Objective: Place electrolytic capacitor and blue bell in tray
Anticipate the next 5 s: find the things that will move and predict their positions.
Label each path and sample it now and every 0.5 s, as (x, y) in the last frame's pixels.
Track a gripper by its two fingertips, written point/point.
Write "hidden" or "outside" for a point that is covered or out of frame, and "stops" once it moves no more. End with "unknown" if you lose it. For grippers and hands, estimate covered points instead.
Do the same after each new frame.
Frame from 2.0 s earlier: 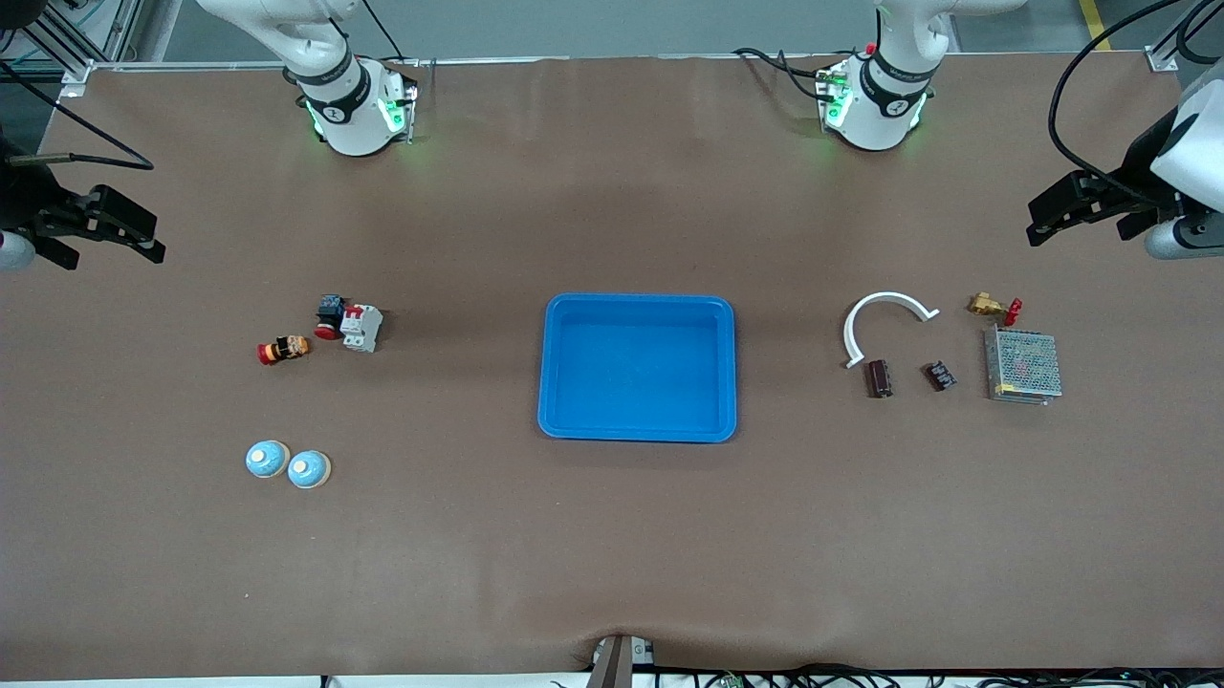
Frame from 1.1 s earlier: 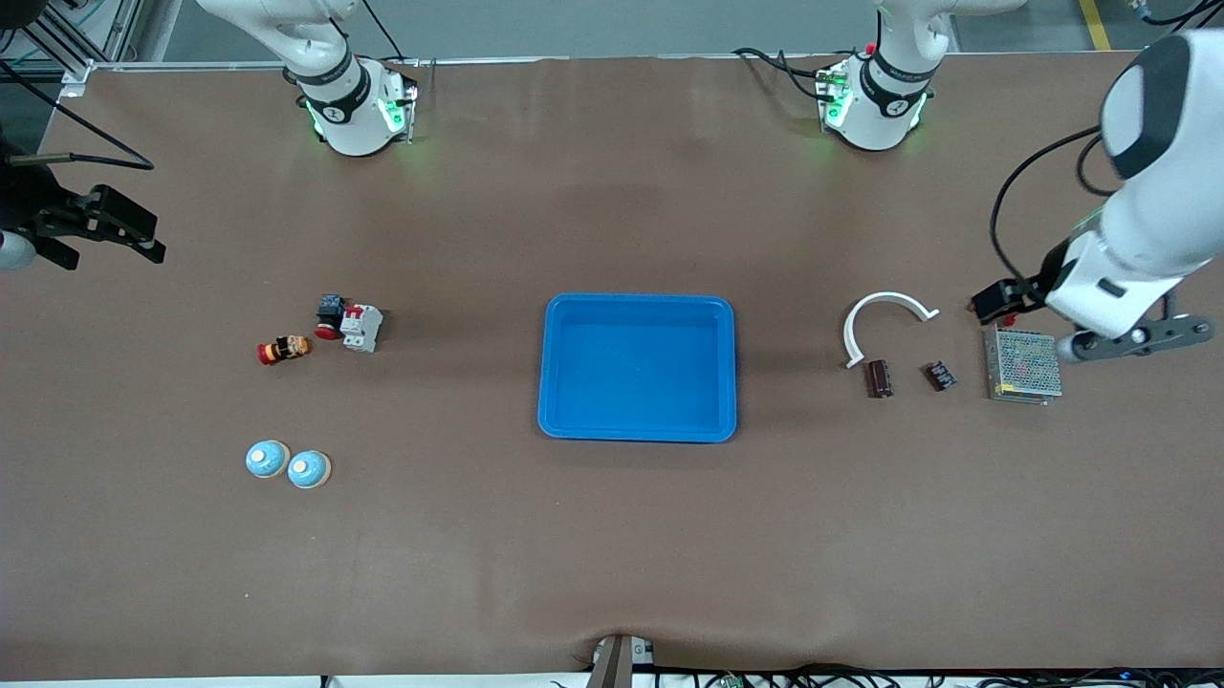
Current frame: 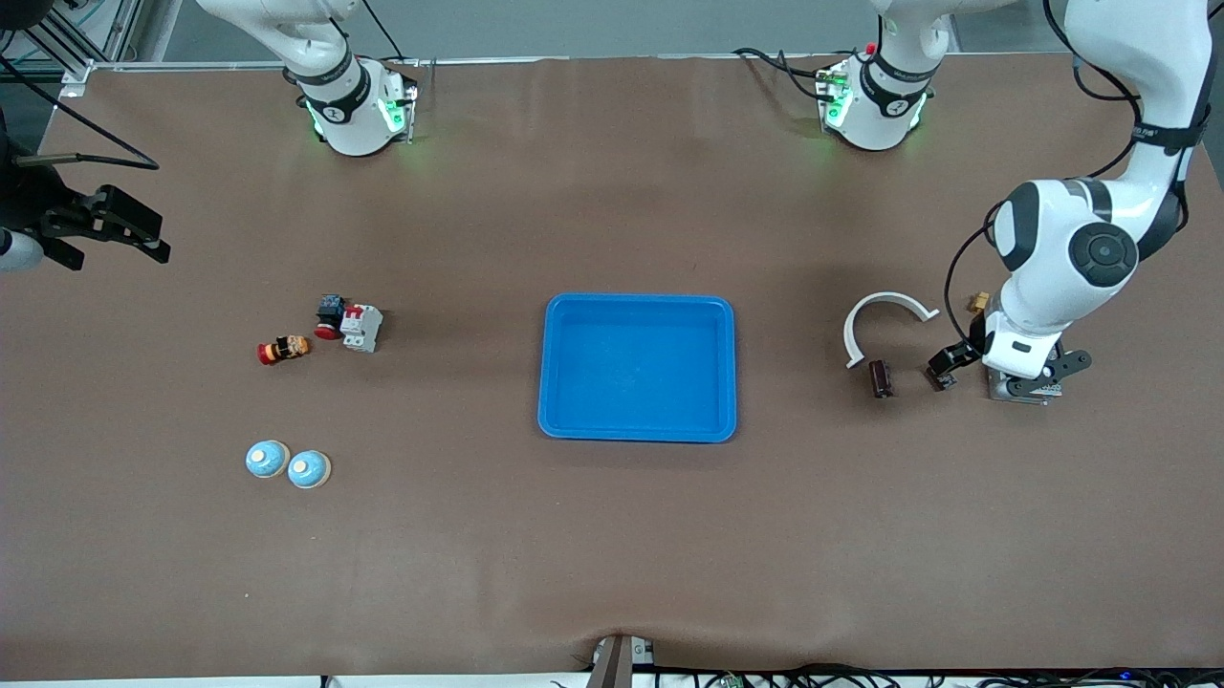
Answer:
small black electrolytic capacitor: (939, 376) (939, 376) (939, 376) (939, 377) (907, 383) (845, 384) (750, 380) hidden hidden hidden hidden
robot's left gripper: (940, 371)/(983, 352) (935, 378)/(968, 360) (928, 379)/(953, 365) (932, 381)/(946, 372) (928, 397)/(943, 389) (866, 394)/(884, 386) (759, 384)/(776, 374) (703, 365)/(716, 353) (691, 352)/(703, 339) (691, 348)/(701, 334) (695, 342)/(704, 327)
robot's right gripper: (87, 264)/(166, 257) (110, 280)/(186, 272) (147, 342)/(217, 332) (173, 381)/(238, 370) (203, 427)/(262, 400) (216, 463)/(262, 417) (246, 476)/(283, 428) (260, 478)/(295, 432) (267, 481)/(301, 435) (275, 487)/(308, 442) (278, 494)/(311, 449)

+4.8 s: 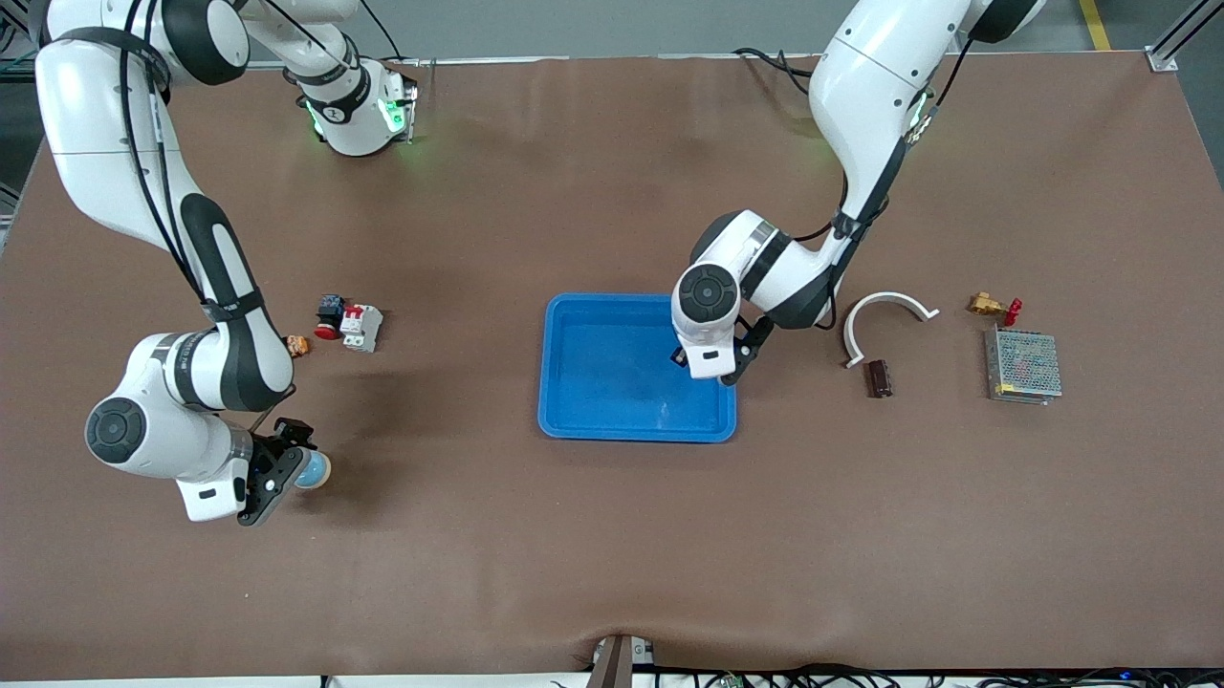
dark brown electrolytic capacitor: (880, 378) (880, 378) (880, 378) (880, 378) (880, 378) (880, 378) (880, 378) (880, 378) (880, 378) (878, 379) (828, 387)
light blue bell: (308, 468) (308, 468) (308, 468) (308, 468) (308, 468) (308, 468) (307, 471) (305, 477) (311, 477) (326, 472) (361, 460)
robot's left gripper: (693, 344)/(703, 330) (695, 337)/(705, 322) (692, 342)/(708, 316) (697, 353)/(723, 309) (782, 367)/(821, 325) (846, 363)/(899, 341) (866, 377)/(915, 363) (865, 377)/(899, 367) (869, 378)/(901, 369) (876, 379)/(893, 374) (877, 393)/(894, 386)
robot's right gripper: (276, 493)/(309, 448) (281, 499)/(314, 454) (284, 502)/(315, 456) (282, 500)/(312, 454) (285, 499)/(315, 454) (285, 499)/(315, 453) (291, 494)/(313, 460) (291, 493)/(311, 462) (289, 493)/(311, 462) (310, 484)/(336, 457) (354, 467)/(384, 446)

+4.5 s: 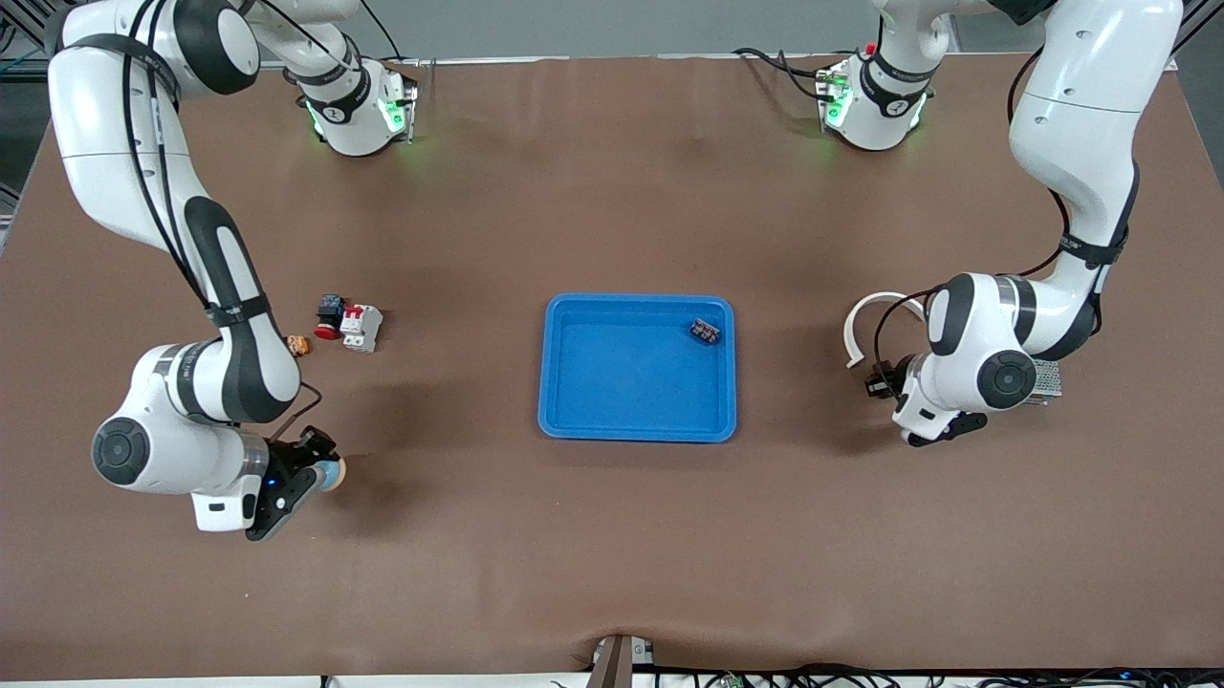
dark brown electrolytic capacitor: (880, 378) (829, 387) (779, 396) (731, 404) (703, 405) stops
light blue bell: (325, 472) (360, 461) (395, 449) (429, 438) (460, 429) (509, 412) (548, 393) (572, 379) (584, 367) (595, 356) (600, 351)
robot's left gripper: (876, 379)/(892, 373) (879, 392)/(895, 386) (799, 399)/(814, 388) (728, 403)/(739, 389) (697, 403)/(708, 389) (692, 402)/(703, 387) (686, 425)/(714, 385) (726, 442)/(761, 401) (822, 448)/(871, 418) (942, 420)/(1002, 396) (1054, 345)/(1124, 322)
robot's right gripper: (308, 485)/(334, 457) (352, 468)/(383, 446) (392, 449)/(426, 434) (407, 442)/(443, 430) (441, 429)/(478, 421) (492, 410)/(529, 407) (531, 391)/(566, 390) (558, 369)/(593, 369) (574, 358)/(608, 358) (577, 353)/(610, 352) (580, 346)/(613, 345)

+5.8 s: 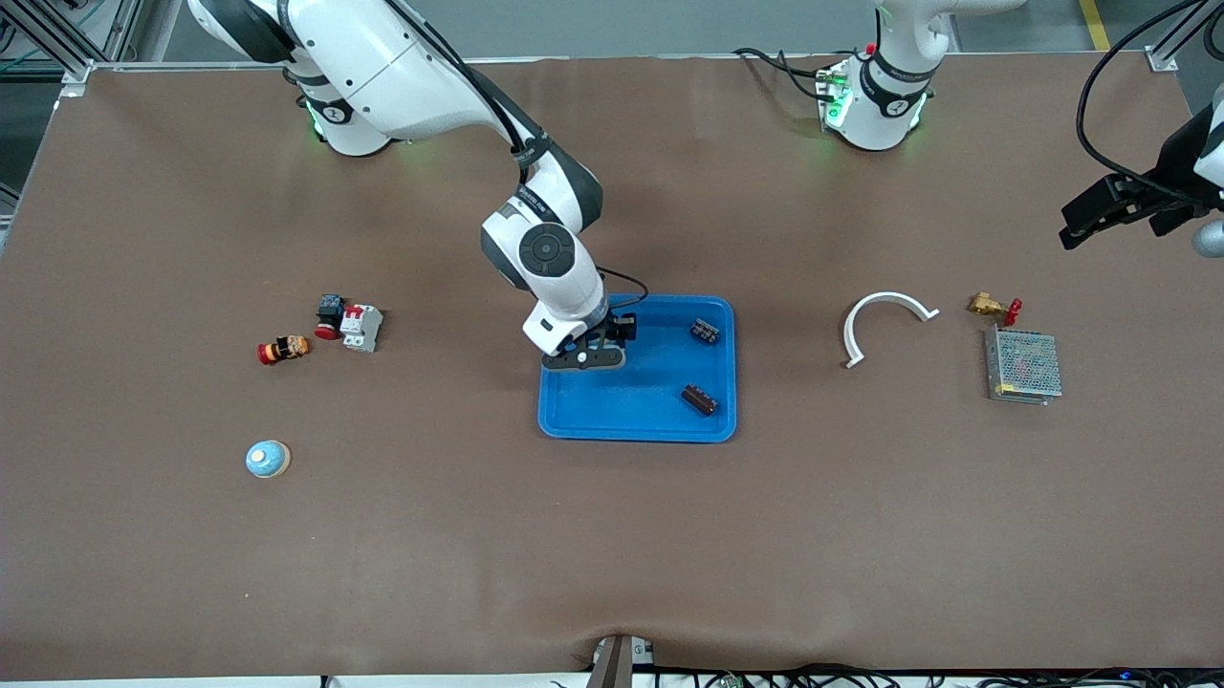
robot's left gripper: (1067, 243)/(1150, 230) (1053, 247)/(1134, 235) (1022, 240)/(1104, 232) stops
robot's right gripper: (588, 345)/(621, 343) (588, 345)/(621, 342) (586, 346)/(618, 342) (577, 346)/(625, 340) (561, 343)/(613, 337) (481, 352)/(538, 339) (357, 397)/(415, 370) (263, 429)/(317, 392) (228, 469)/(271, 424) (229, 483)/(262, 435) (235, 487)/(264, 437)

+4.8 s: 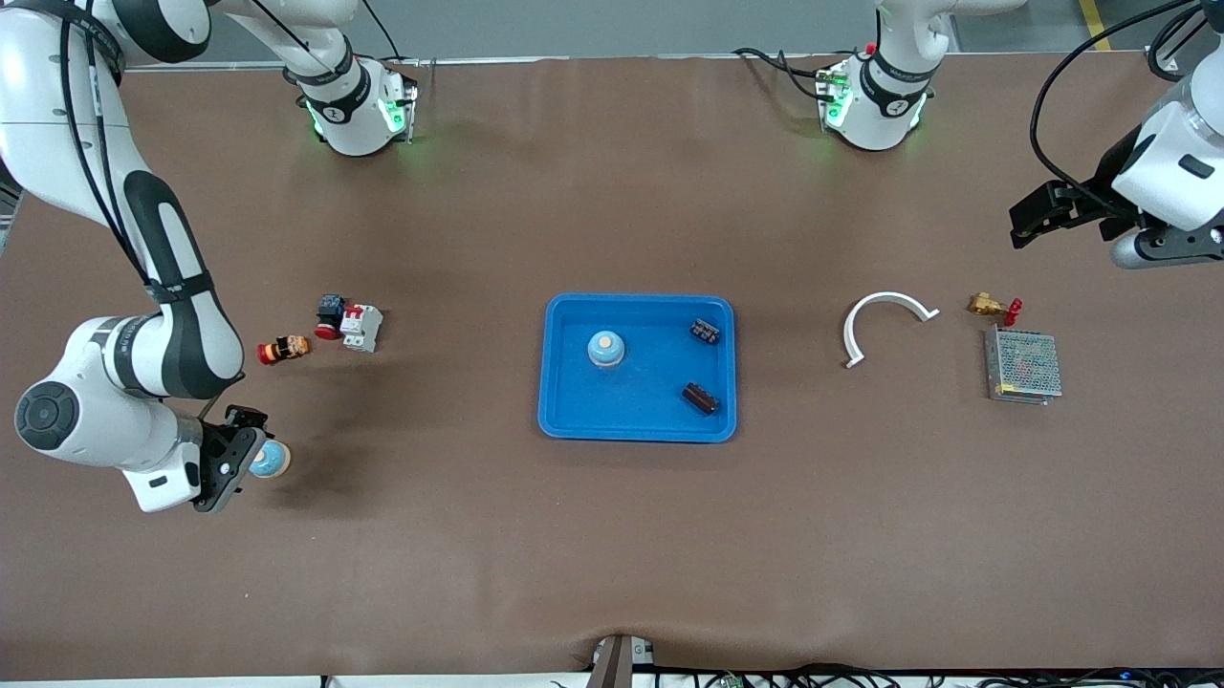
light blue bell: (268, 459) (268, 459) (268, 459) (268, 459) (268, 459) (270, 458) (272, 456) (286, 454) (326, 450) (367, 447) (425, 432)
robot's right gripper: (236, 486)/(266, 437) (224, 485)/(251, 435) (238, 475)/(263, 427) (248, 472)/(272, 425) (252, 473)/(275, 426) (253, 474)/(277, 427) (258, 470)/(274, 438) (266, 472)/(284, 440) (281, 480)/(303, 448) (337, 463)/(365, 438) (409, 431)/(443, 417)

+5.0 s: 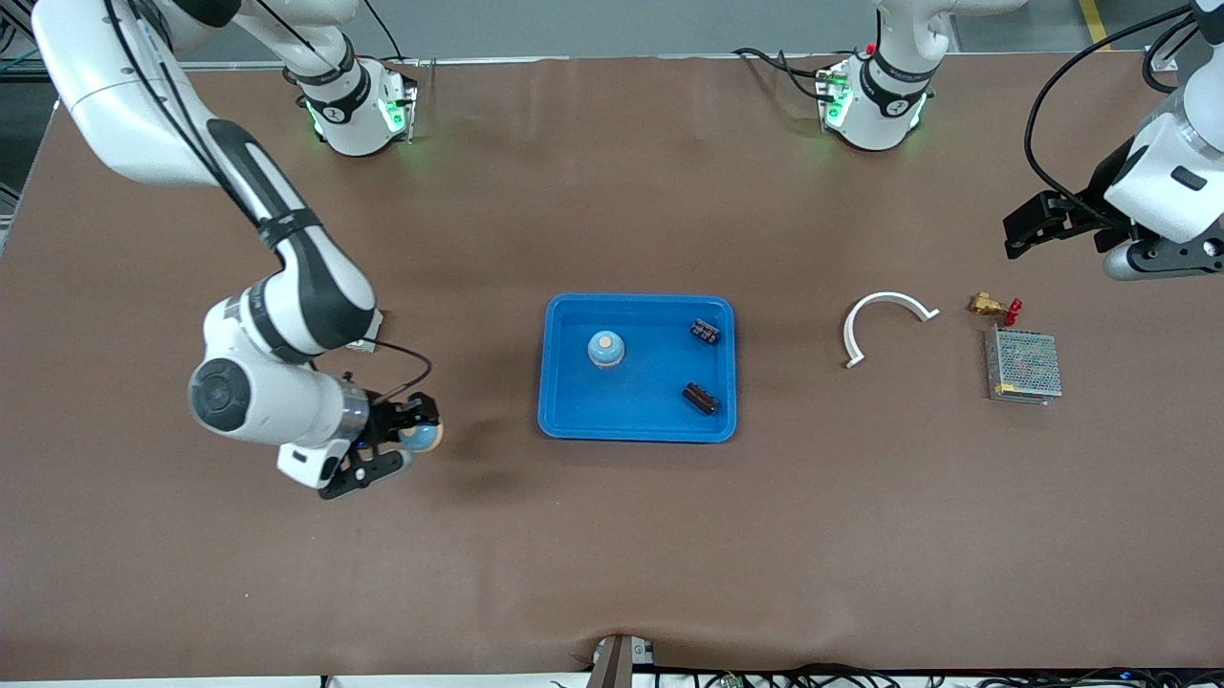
light blue bell: (421, 434) (511, 399) (578, 382) (585, 388) stops
robot's right gripper: (405, 433)/(438, 418) (497, 393)/(533, 391) (560, 373)/(596, 375) (565, 380)/(601, 382) (569, 384)/(603, 385) (566, 388)/(600, 389) (566, 390)/(600, 391) (569, 390)/(602, 390) (558, 391)/(607, 392) (549, 382)/(602, 384) (503, 308)/(565, 307)

